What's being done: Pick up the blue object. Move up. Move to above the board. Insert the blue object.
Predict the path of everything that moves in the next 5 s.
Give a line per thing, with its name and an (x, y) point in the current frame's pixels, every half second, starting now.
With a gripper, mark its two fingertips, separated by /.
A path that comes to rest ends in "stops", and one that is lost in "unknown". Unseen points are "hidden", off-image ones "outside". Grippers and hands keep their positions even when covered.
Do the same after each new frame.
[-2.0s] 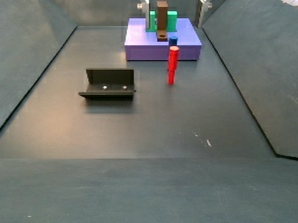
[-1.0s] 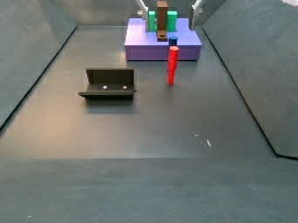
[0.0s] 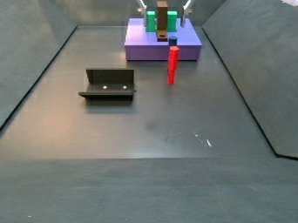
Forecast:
blue peg: (172, 54) (172, 54) (172, 54) (172, 54) (172, 54) (172, 54) (172, 53) (171, 53) (171, 53) (172, 55) (176, 31)
gripper: (145, 24)/(179, 25) (147, 31)/(180, 32) (151, 32)/(182, 31) (153, 38)/(184, 37) (154, 44)/(184, 42) (155, 48)/(185, 46) (156, 48)/(186, 47) (164, 48)/(177, 47) (164, 48)/(177, 47) (165, 51)/(178, 50) (166, 34)/(181, 33)

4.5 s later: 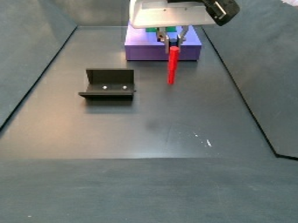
blue peg: (172, 55) (176, 31) (179, 6) hidden hidden hidden hidden hidden (161, 0) stops
gripper: (165, 51)/(178, 50) (166, 34)/(181, 33) outside outside outside outside outside outside outside outside outside

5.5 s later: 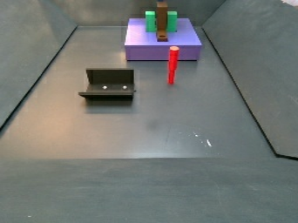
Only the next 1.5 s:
gripper: outside outside outside (152, 6)/(162, 5)

